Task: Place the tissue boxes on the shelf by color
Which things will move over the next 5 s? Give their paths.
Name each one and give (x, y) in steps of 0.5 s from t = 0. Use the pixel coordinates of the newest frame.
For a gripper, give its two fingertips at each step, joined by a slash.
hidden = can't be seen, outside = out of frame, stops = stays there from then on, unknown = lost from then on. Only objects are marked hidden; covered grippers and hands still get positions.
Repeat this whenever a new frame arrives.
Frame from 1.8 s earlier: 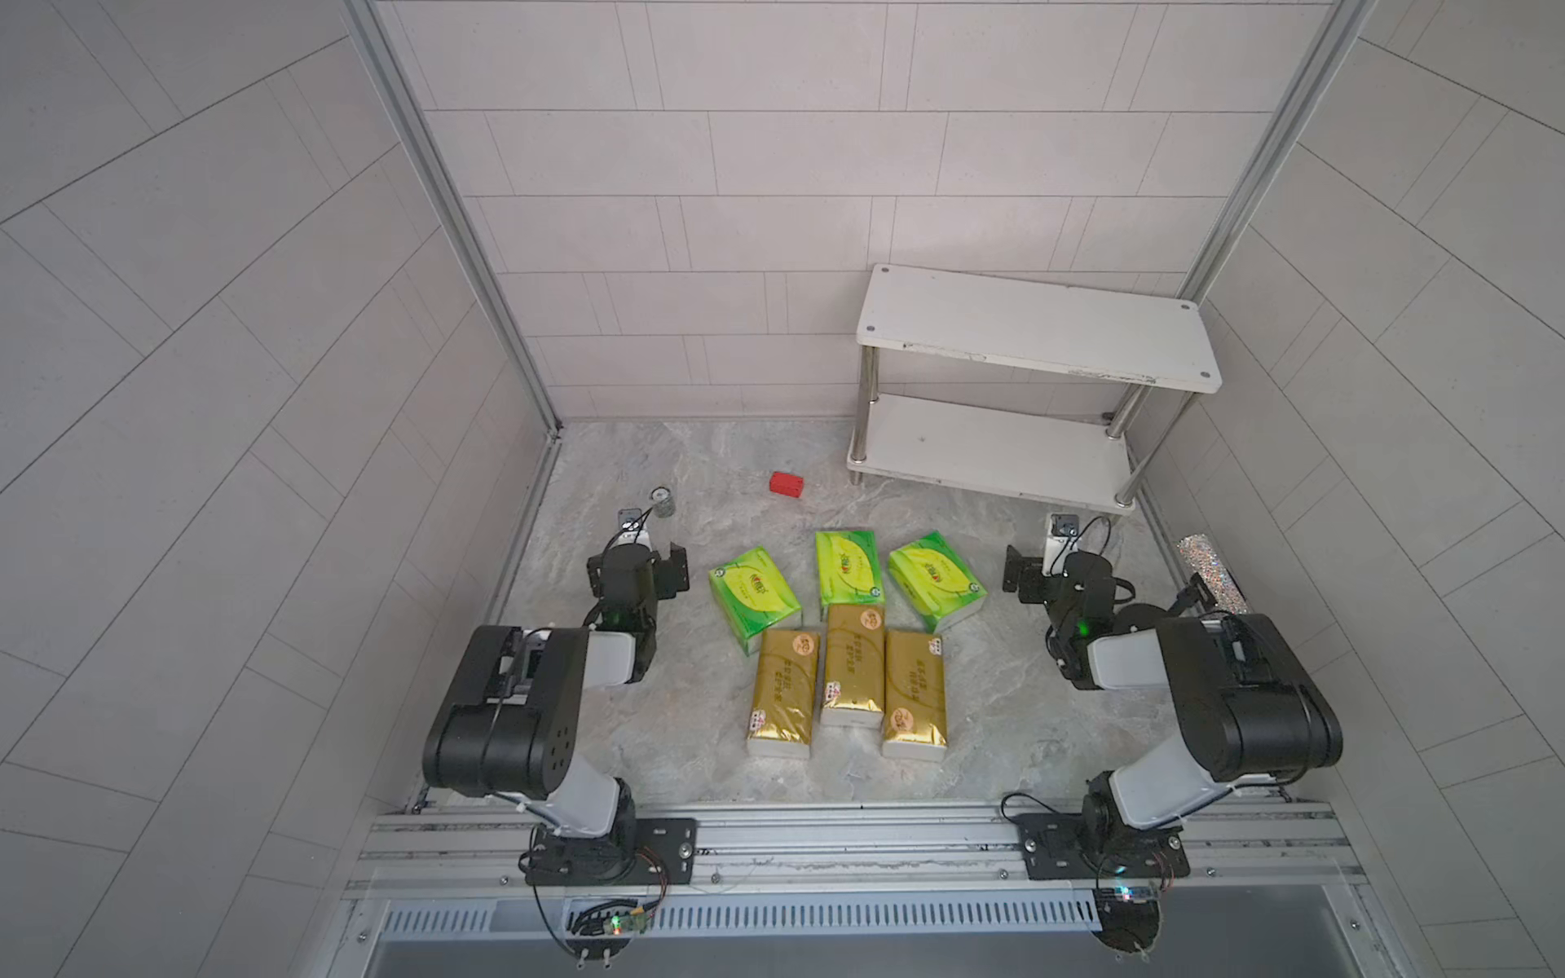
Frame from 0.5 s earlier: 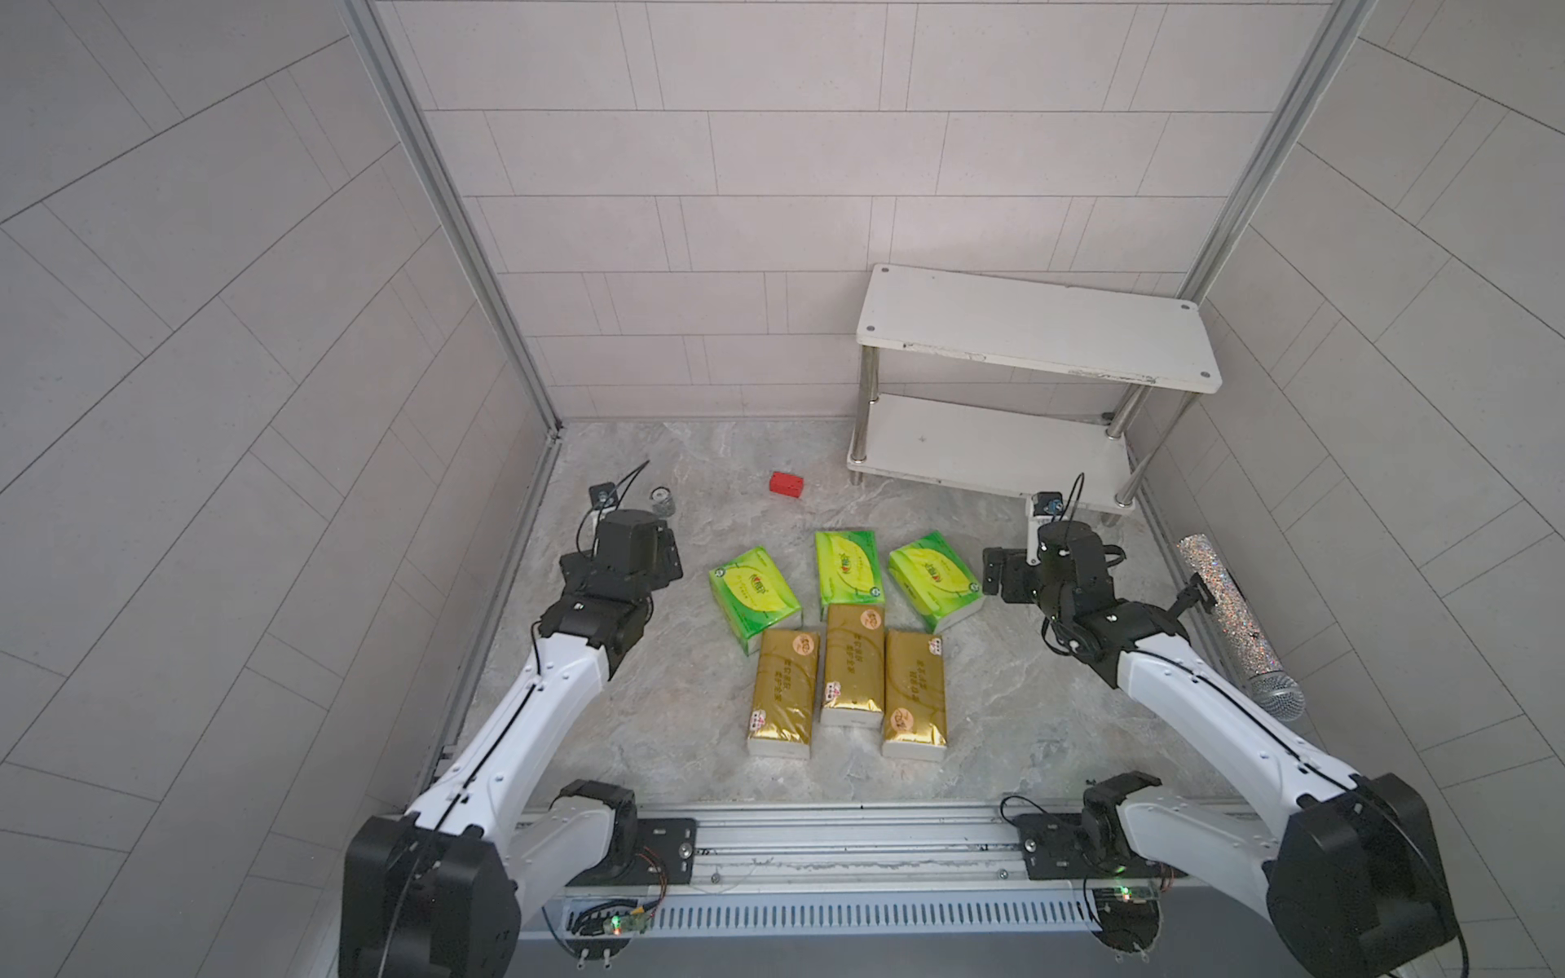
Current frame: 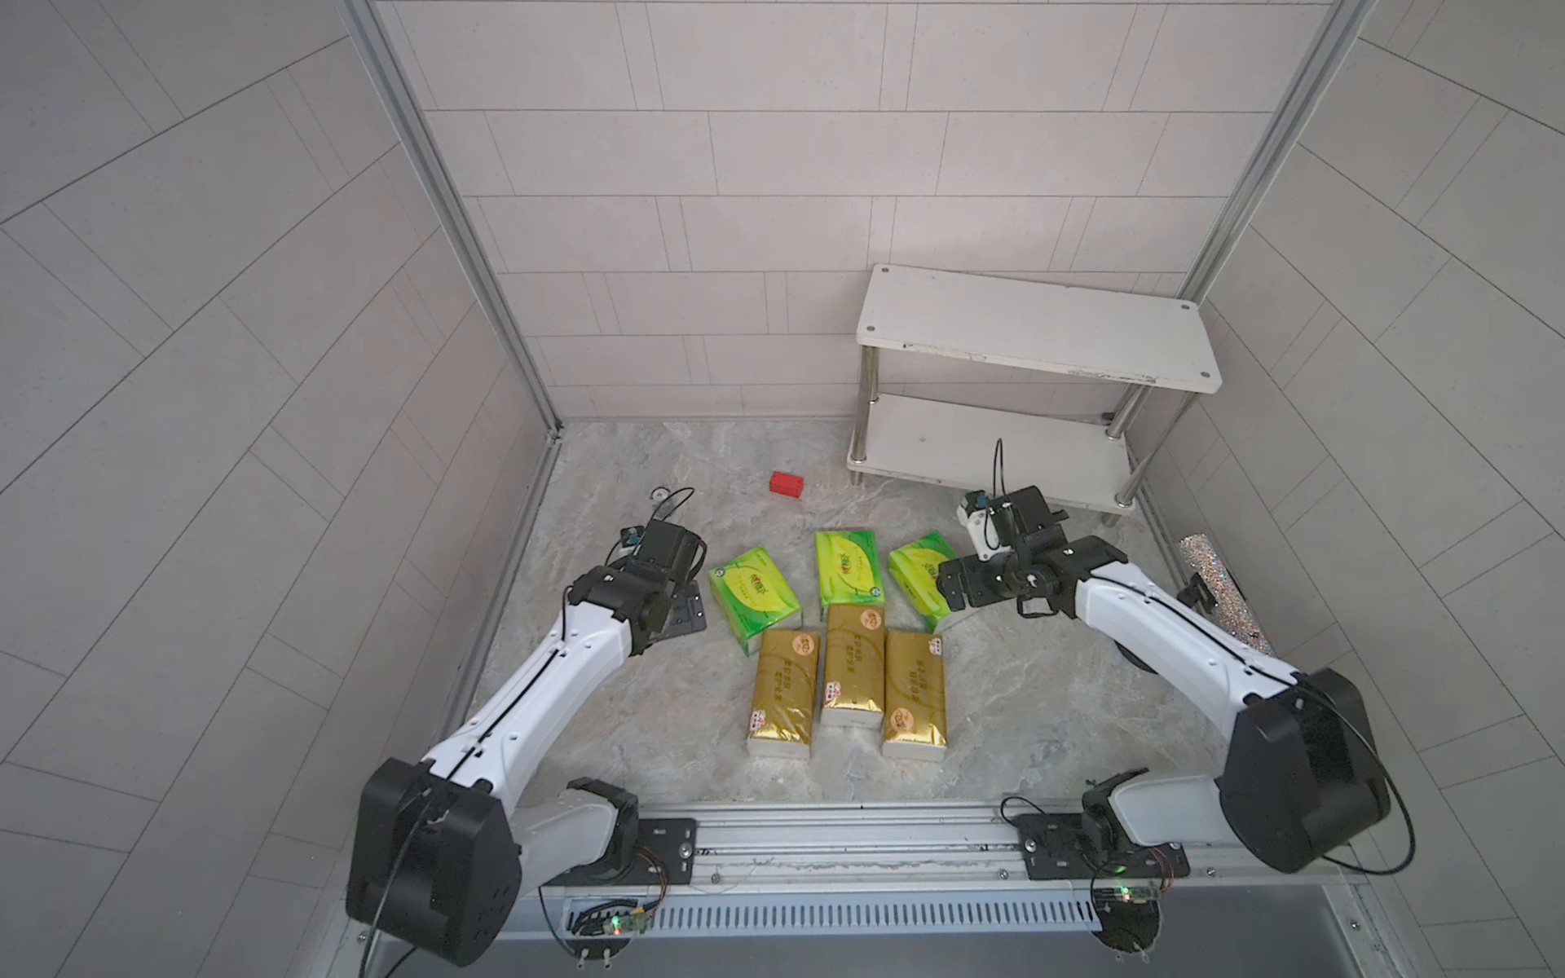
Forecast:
green tissue pack: (936, 579) (936, 579) (935, 579) (950, 577) (971, 575) (970, 575) (963, 572) (960, 571) (975, 535) (958, 482) (929, 448)
left gripper: (660, 609)/(702, 621) (682, 626)/(714, 645) (690, 616)/(718, 639) (696, 607)/(722, 632) (702, 599)/(726, 623) (744, 583)/(754, 620) (778, 582)/(778, 626) (778, 582)/(776, 626) (776, 580)/(772, 624) stops
right gripper: (942, 567)/(949, 606) (932, 557)/(936, 592) (930, 564)/(935, 592) (949, 558)/(948, 584) (973, 550)/(966, 575) (974, 545)/(963, 565) (961, 553)/(954, 570) (965, 556)/(957, 572) (983, 520)/(973, 535) (965, 467)/(957, 482) (936, 432)/(929, 446)

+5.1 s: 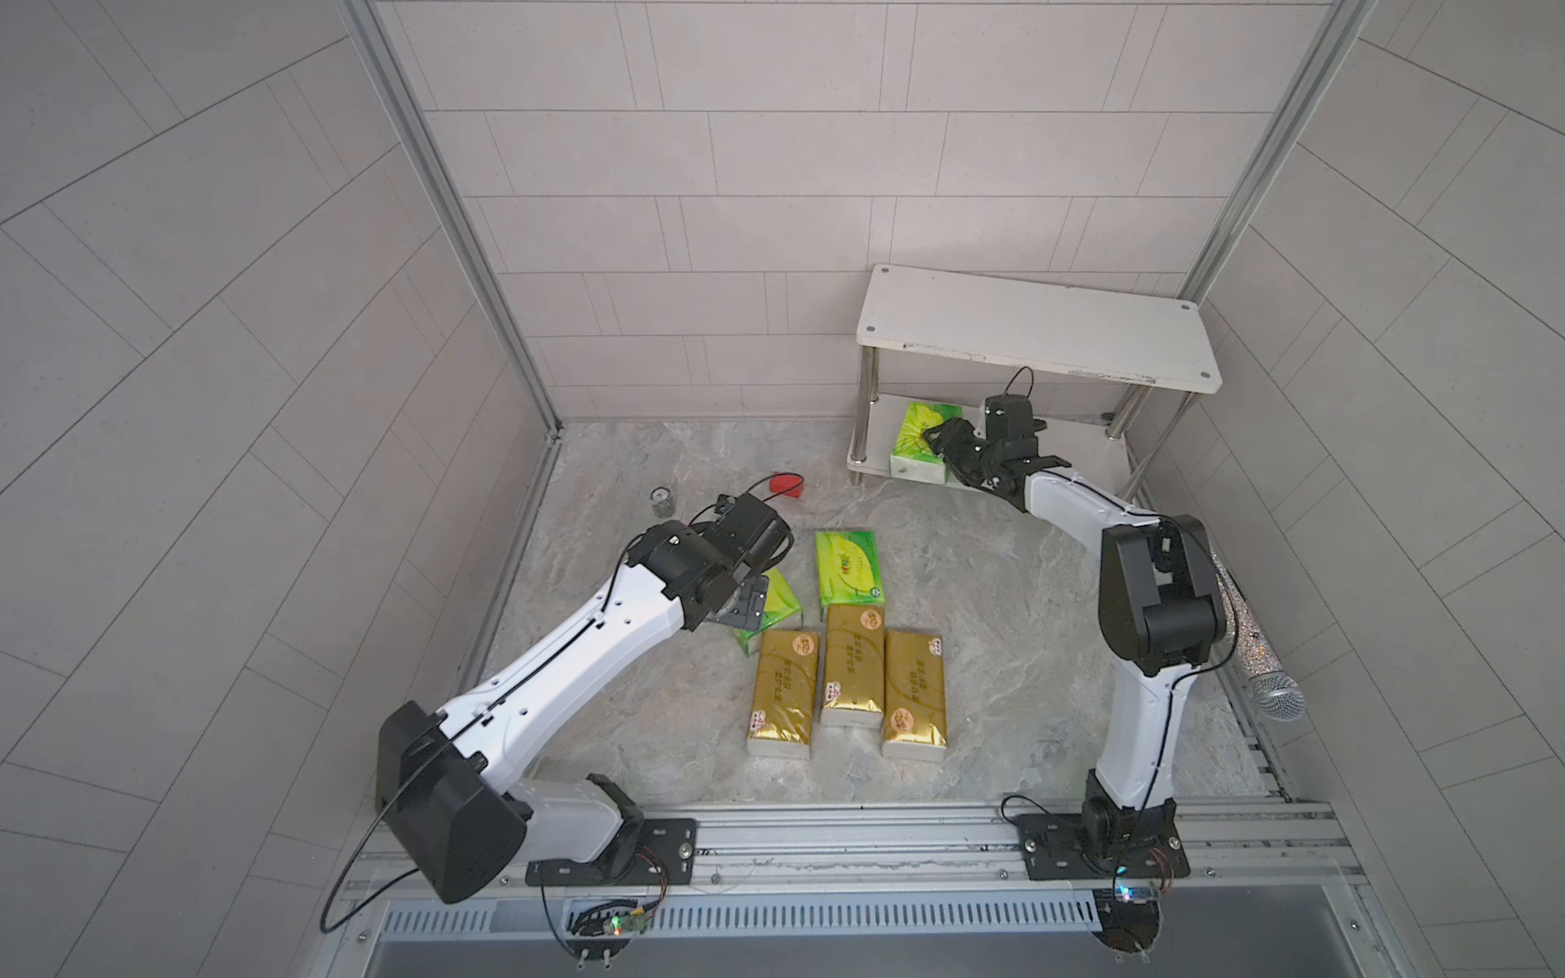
right gripper: (932, 425)/(924, 440) (917, 411)/(907, 423) (919, 401)/(912, 416) (914, 403)/(907, 416) (911, 402)/(903, 414) (916, 400)/(912, 414) (927, 400)/(928, 419) (931, 452)/(936, 473) (893, 539)/(894, 559) (868, 572)/(860, 586) (864, 567)/(857, 581)

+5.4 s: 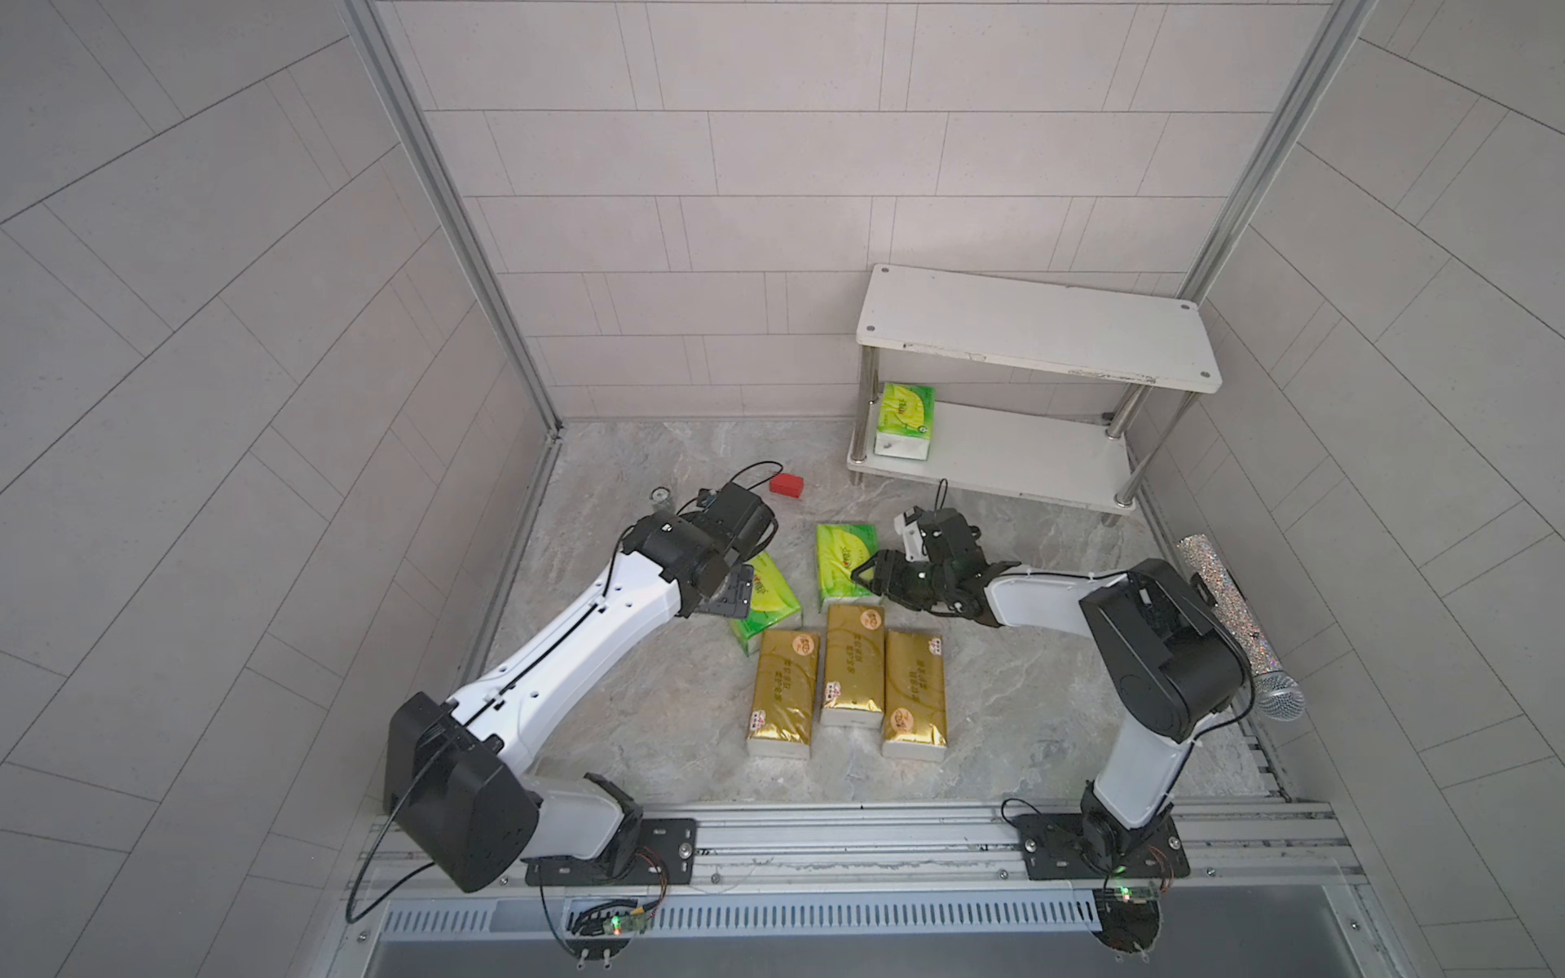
green tissue pack: (849, 562) (888, 556) (900, 554) (899, 549) (895, 546) (911, 544) (941, 533) (972, 488) (987, 462) (992, 454) (995, 450)
right gripper: (861, 562)/(853, 577) (899, 551)/(889, 565) (908, 547)/(899, 561) (908, 543)/(899, 557) (908, 540)/(899, 555) (924, 537)/(917, 552) (956, 525)/(948, 540) (985, 480)/(977, 493) (1000, 453)/(992, 465) (1004, 440)/(995, 452) (1005, 430)/(995, 443)

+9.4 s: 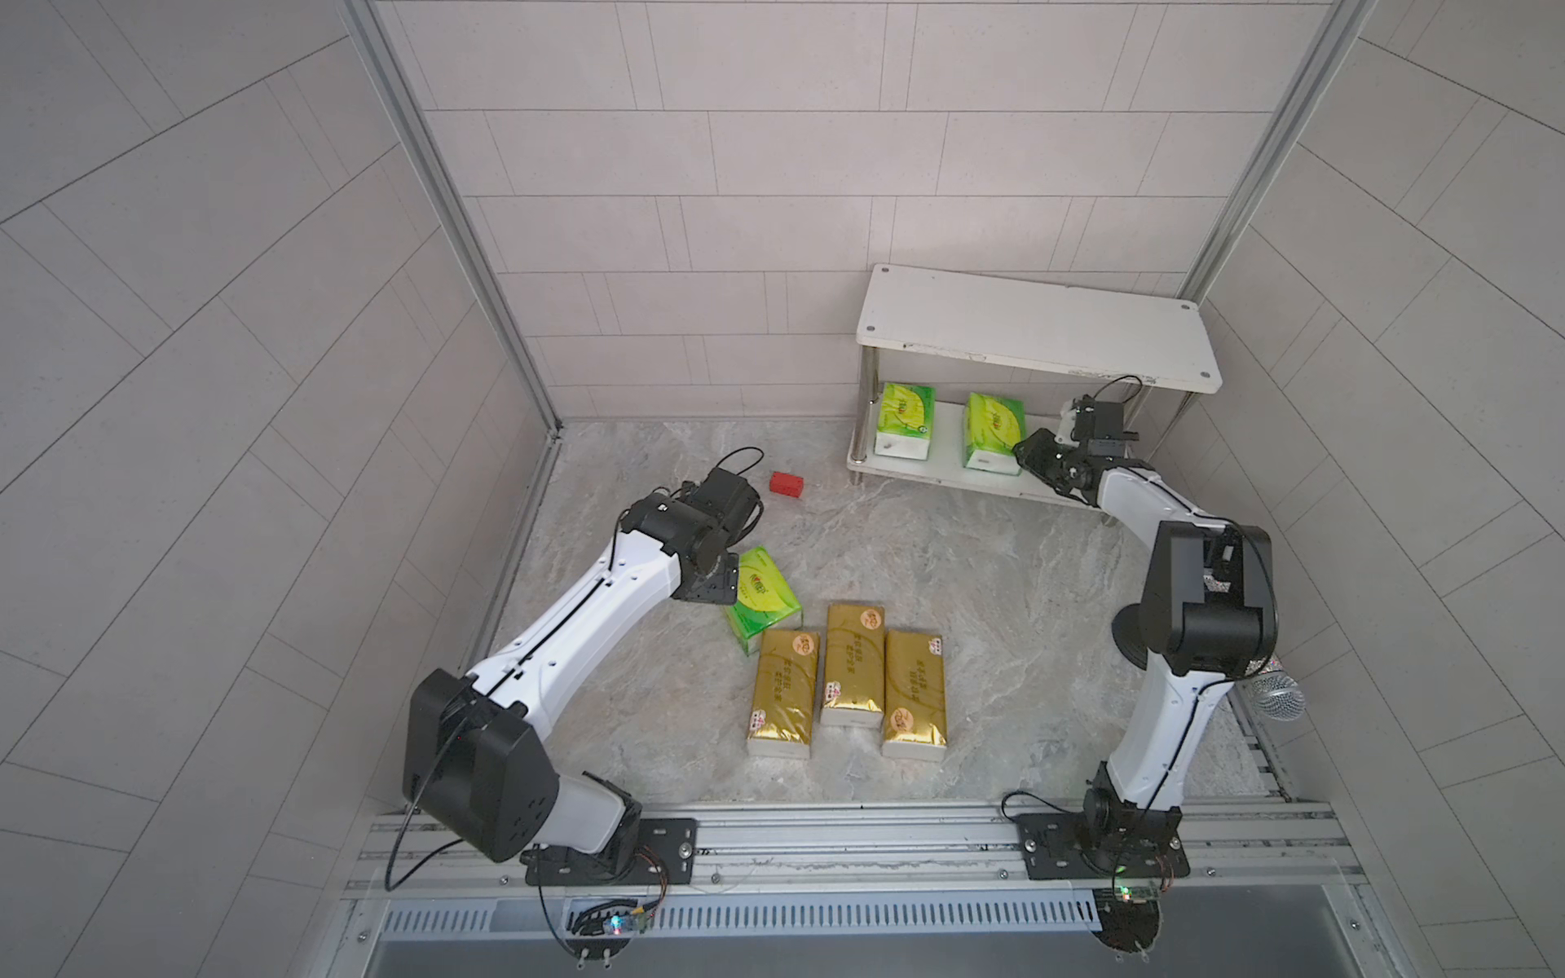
right gripper: (1022, 438)/(1012, 452) (1022, 438)/(1012, 452) (1022, 438)/(1012, 452) (1022, 438)/(1012, 452) (1020, 438)/(1010, 453) (1018, 431)/(1010, 447) (1018, 424)/(1010, 442) (1019, 422)/(1011, 439) (1020, 419)/(1012, 436) (1007, 455)/(1007, 475) (986, 505)/(995, 527)

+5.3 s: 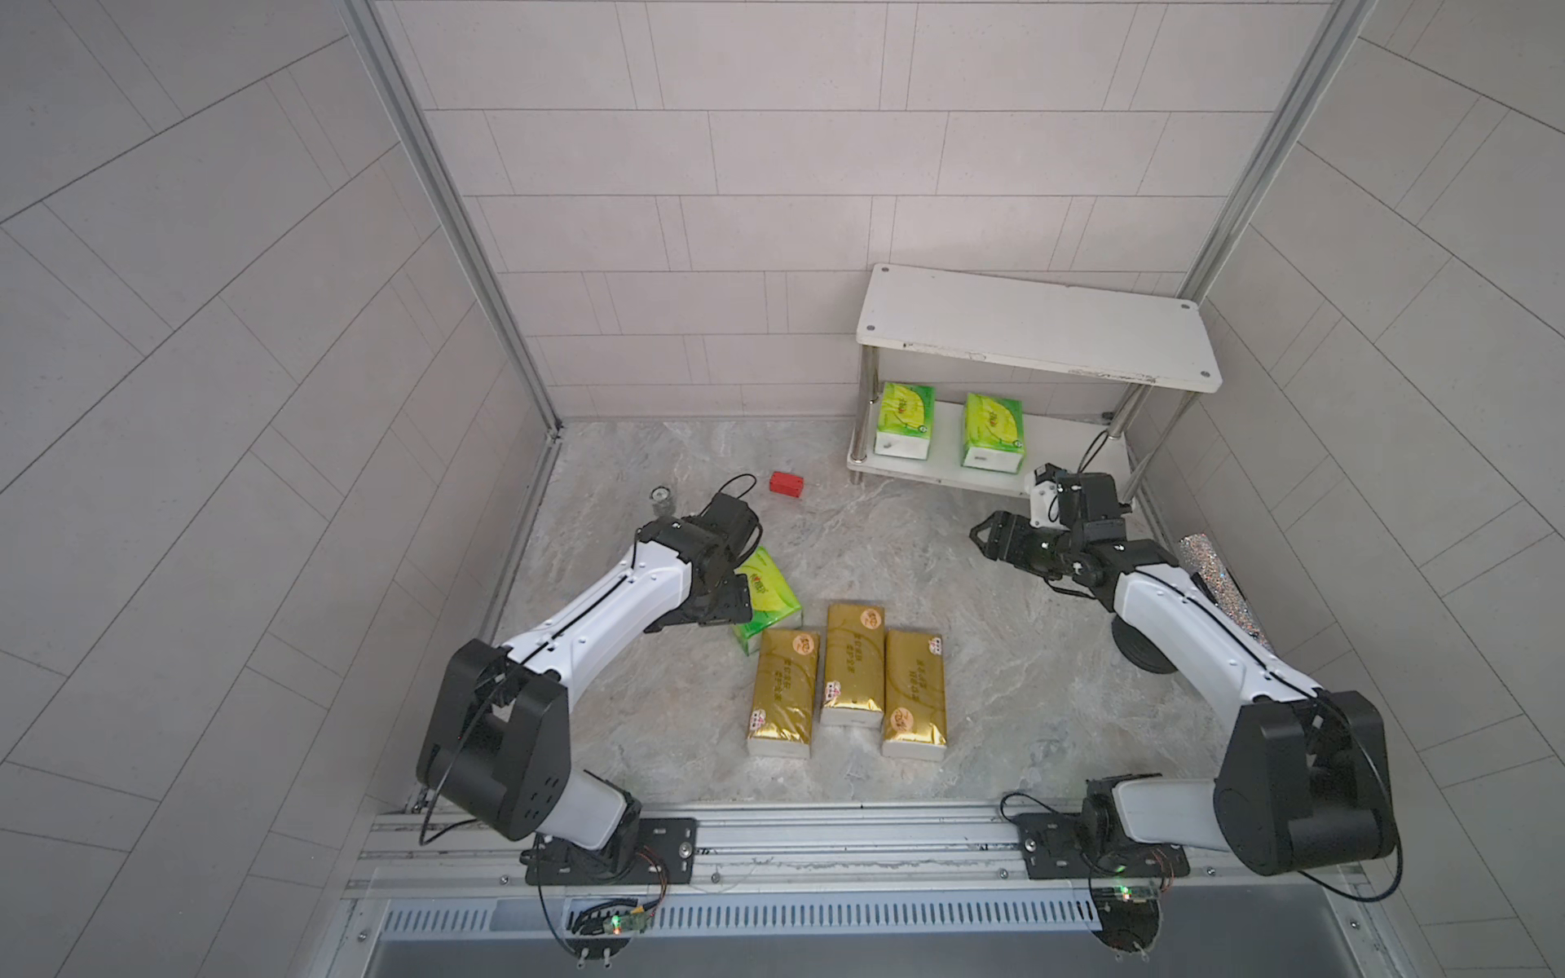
green tissue pack: (756, 599) (756, 599) (779, 586) (819, 567) (829, 565) stops
left gripper: (743, 577)/(748, 619) (756, 570)/(768, 601) (781, 558)/(793, 590) (819, 538)/(831, 570) (841, 526)/(851, 560) (826, 506)/(814, 543) (839, 521)/(826, 555) (826, 517)/(821, 550) (818, 516)/(818, 549) stops
right gripper: (971, 531)/(983, 553) (959, 538)/(968, 560) (943, 542)/(954, 564) (931, 547)/(943, 567) (927, 545)/(939, 567) (910, 553)/(922, 575) (902, 560)/(915, 579) (888, 565)/(900, 585) (871, 566)/(882, 585) (857, 567)/(867, 584) (844, 557)/(853, 577)

